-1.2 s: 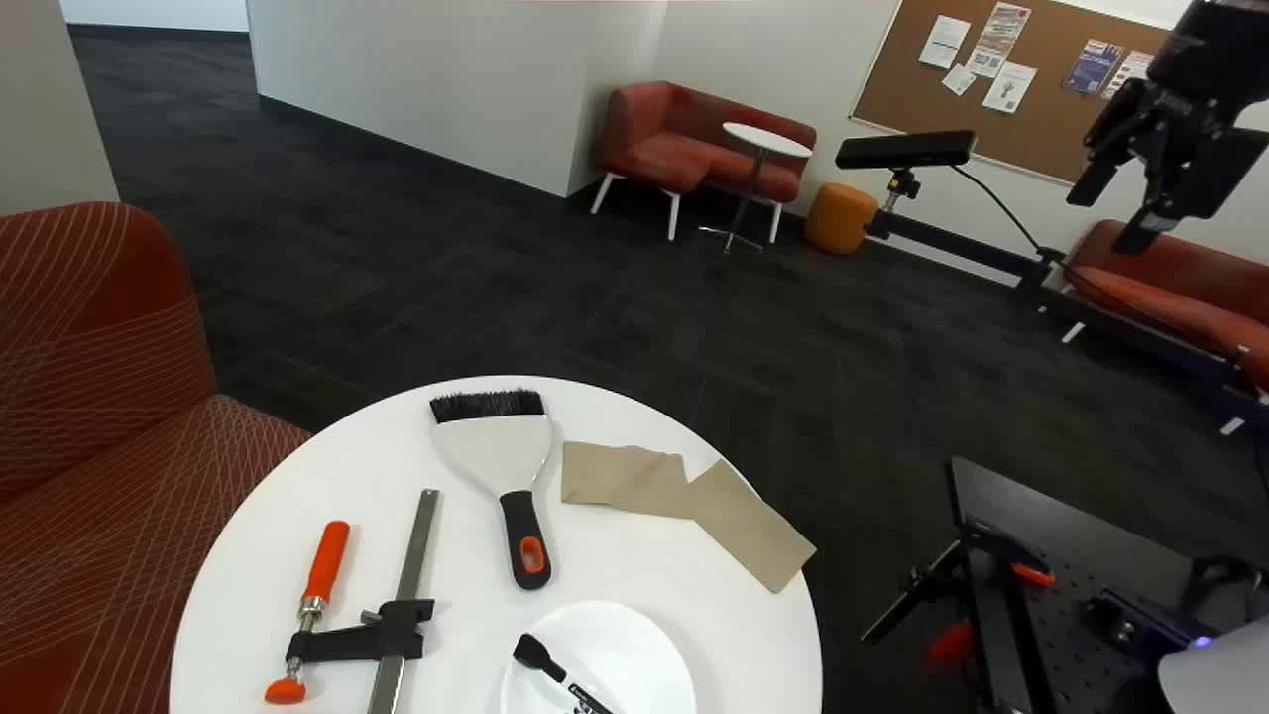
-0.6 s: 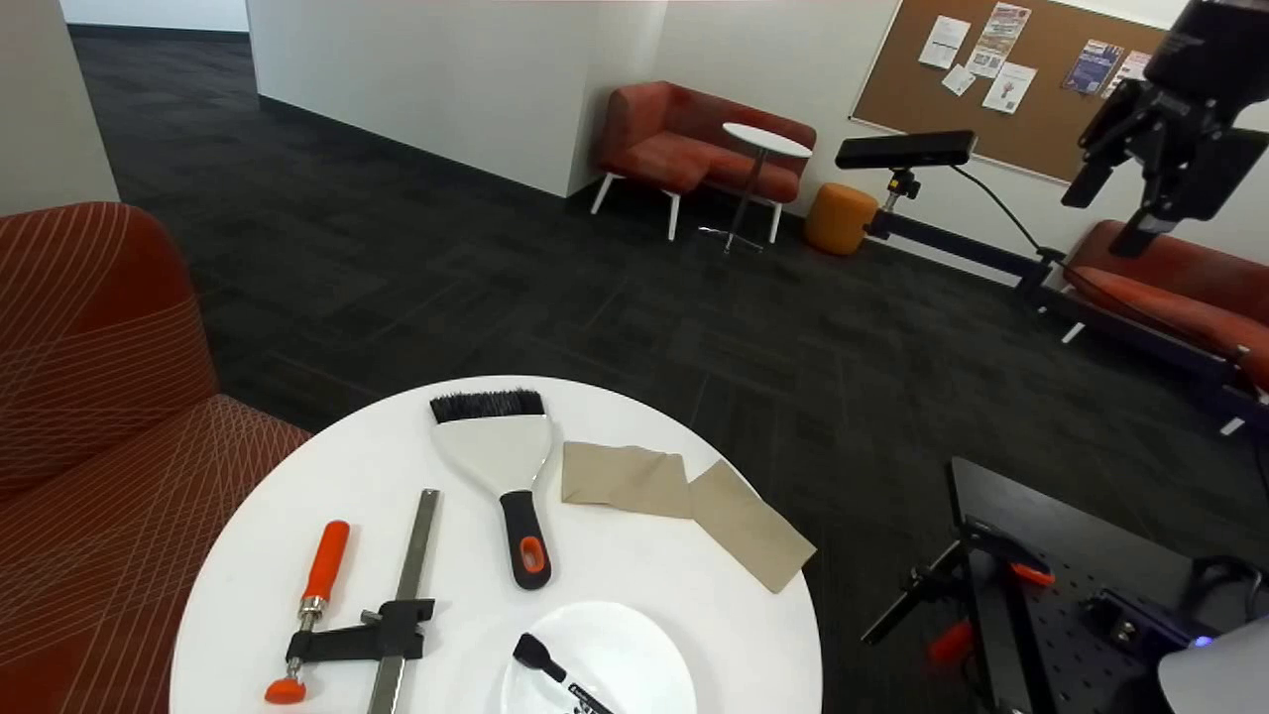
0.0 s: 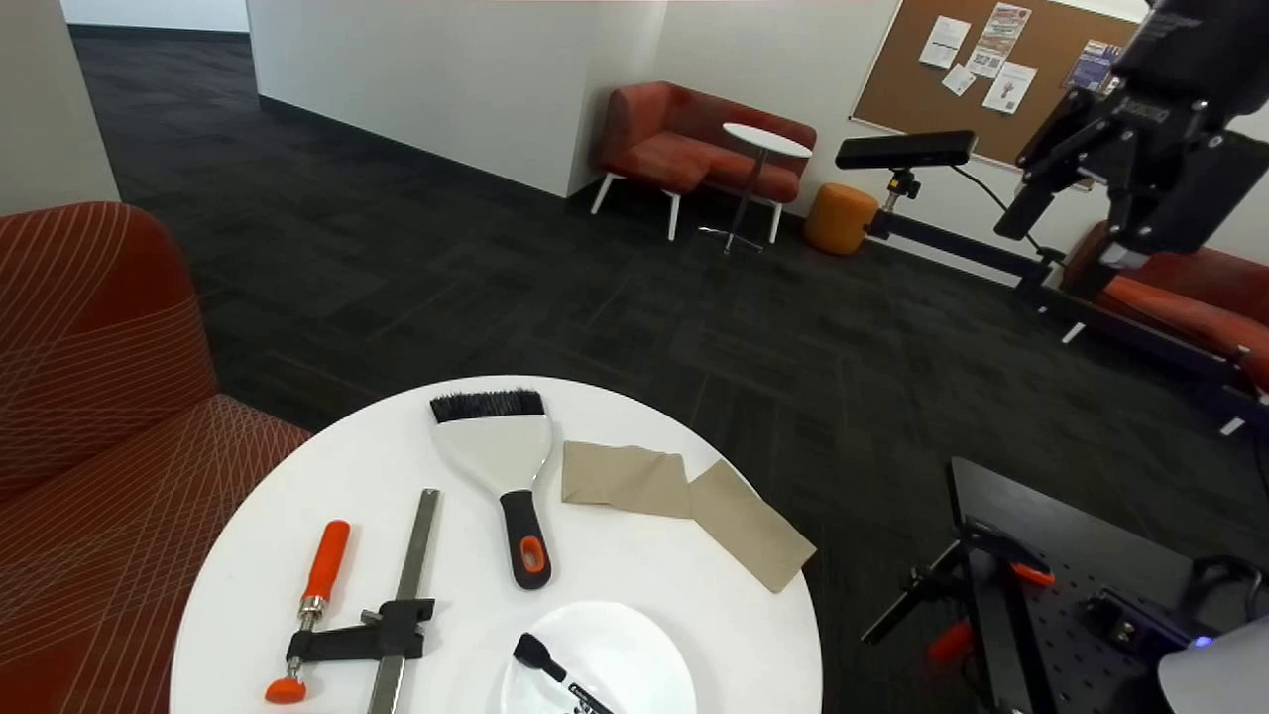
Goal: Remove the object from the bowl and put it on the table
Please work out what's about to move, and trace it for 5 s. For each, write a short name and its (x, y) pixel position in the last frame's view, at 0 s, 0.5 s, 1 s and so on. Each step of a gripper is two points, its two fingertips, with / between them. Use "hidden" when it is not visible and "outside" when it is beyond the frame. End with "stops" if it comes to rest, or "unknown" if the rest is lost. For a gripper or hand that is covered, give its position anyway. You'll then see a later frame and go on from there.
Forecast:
gripper: (1005, 235)/(1069, 289) (895, 296)/(929, 366) (825, 373)/(853, 462) (806, 401)/(838, 502) (785, 409)/(805, 512) (741, 482)/(744, 603) (690, 560)/(686, 686) (643, 610)/outside (596, 653)/outside (583, 649)/outside (581, 657)/outside

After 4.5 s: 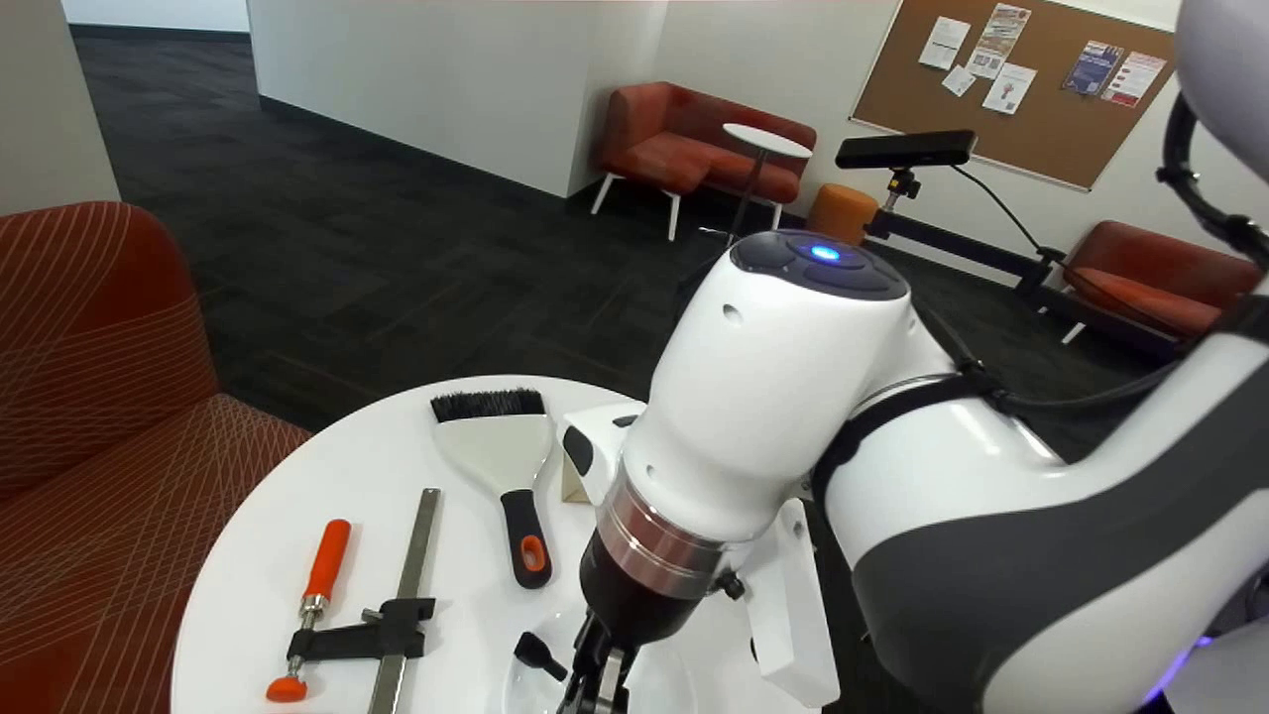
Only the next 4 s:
black and white marker: (573, 686) (570, 693) (566, 696) (564, 684) (578, 639) (625, 537) (668, 485) (686, 558) (682, 589)
gripper: (583, 648)/outside (580, 660)/outside (569, 687)/(565, 701) (565, 682)/(561, 695) (579, 632)/(575, 645) (636, 488)/(632, 498) (674, 475)/(670, 483) (688, 555)/(683, 561) (685, 578)/(671, 589)

